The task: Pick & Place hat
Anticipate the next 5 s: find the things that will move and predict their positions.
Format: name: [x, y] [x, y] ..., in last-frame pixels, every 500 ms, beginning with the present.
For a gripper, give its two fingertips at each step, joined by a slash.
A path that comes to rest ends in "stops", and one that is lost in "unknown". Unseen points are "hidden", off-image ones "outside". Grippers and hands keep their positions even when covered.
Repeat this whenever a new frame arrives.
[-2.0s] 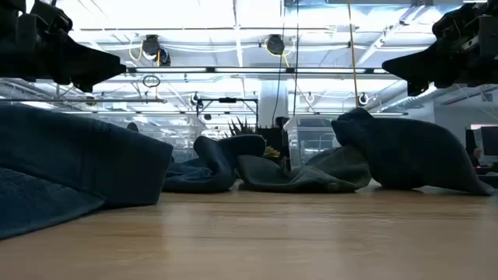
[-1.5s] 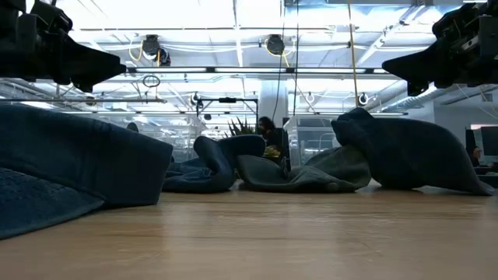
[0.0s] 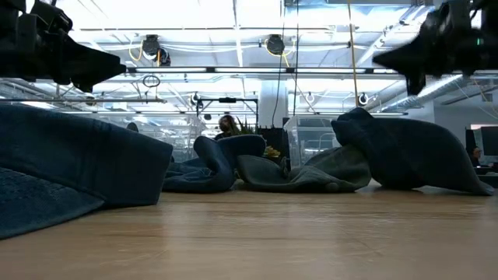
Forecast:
robot's right gripper: [370, 62]/[369, 64] [364, 18]/[361, 28] outside outside outside [361, 0]/[364, 23] [381, 15]/[392, 37] [394, 49]/[408, 62] [421, 106]/[435, 113] [420, 143]/[436, 149] [432, 157]/[440, 159]

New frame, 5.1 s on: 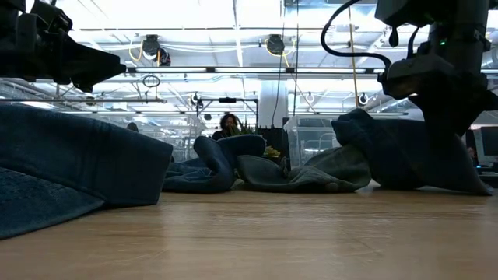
dark blue baseball cap: [409, 152] [411, 152] [381, 119] [351, 86] [314, 51] [276, 21] [247, 7] [235, 2] hidden hidden hidden
robot's left gripper: [127, 69]/[120, 61] [127, 69]/[120, 61] [127, 69]/[120, 61] [127, 68]/[120, 59] [127, 67]/[120, 52] [123, 31]/[114, 12] [114, 7]/outside [114, 7]/outside outside outside outside
robot's right gripper: [435, 158]/[437, 158] [440, 156]/[441, 156] [450, 151]/[450, 151] [385, 79]/[385, 79] [320, 46]/[320, 46] [289, 19]/[289, 19] outside outside outside outside outside

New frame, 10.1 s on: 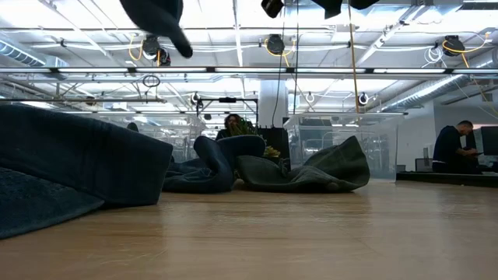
dark blue baseball cap: [156, 16] [152, 49] [151, 85] [160, 119] [158, 131] [153, 134] [147, 136] [143, 138] stops
robot's left gripper: outside [171, 23]/[171, 22] [174, 60]/[174, 60] [184, 97]/[184, 97] [180, 108]/[182, 107] [156, 114]/[163, 114] [148, 102]/[155, 102] [167, 67]/[171, 67] [181, 77]/[183, 76] [179, 100]/[182, 99] [161, 121]/[165, 122]

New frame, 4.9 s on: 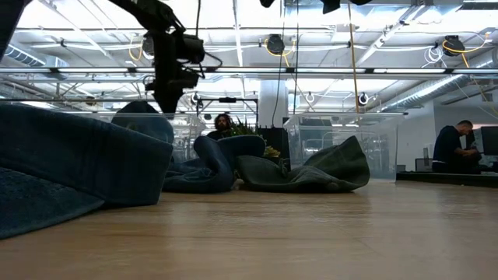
dark blue baseball cap: [143, 138] [145, 146] [149, 158] stops
robot's left gripper: [168, 119]/[171, 119] [146, 133]/[151, 134] [142, 149]/[147, 151] [156, 117]/[161, 117] [176, 60]/[180, 52] [180, 8]/outside outside outside outside outside outside
robot's right gripper: outside outside outside outside outside outside outside outside outside [242, 12]/[234, 18] [240, 42]/[231, 43]

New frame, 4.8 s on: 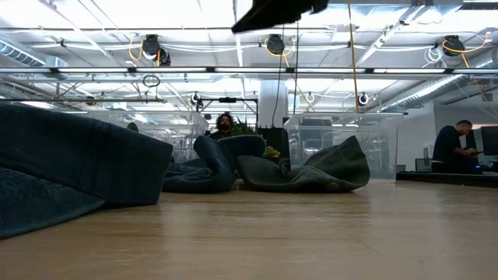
crumpled blue denim cap: [210, 165] [210, 165] [210, 165] [210, 165] [210, 165] [213, 165] [227, 130] [241, 96] [254, 62] [263, 32] [272, 6]
olive green cap: [307, 170] [307, 170] [307, 170] [307, 170] [307, 170] [310, 169] [313, 169] [315, 169] stops
robot's right gripper: [241, 29]/[233, 32] [246, 82]/[236, 77] [251, 125]/[240, 116] [255, 143]/[242, 131] [261, 163]/[246, 148] [256, 159]/[254, 156] [256, 132]/[256, 132] [286, 107]/[286, 107] [316, 65]/[316, 65] [331, 21]/[331, 21] outside

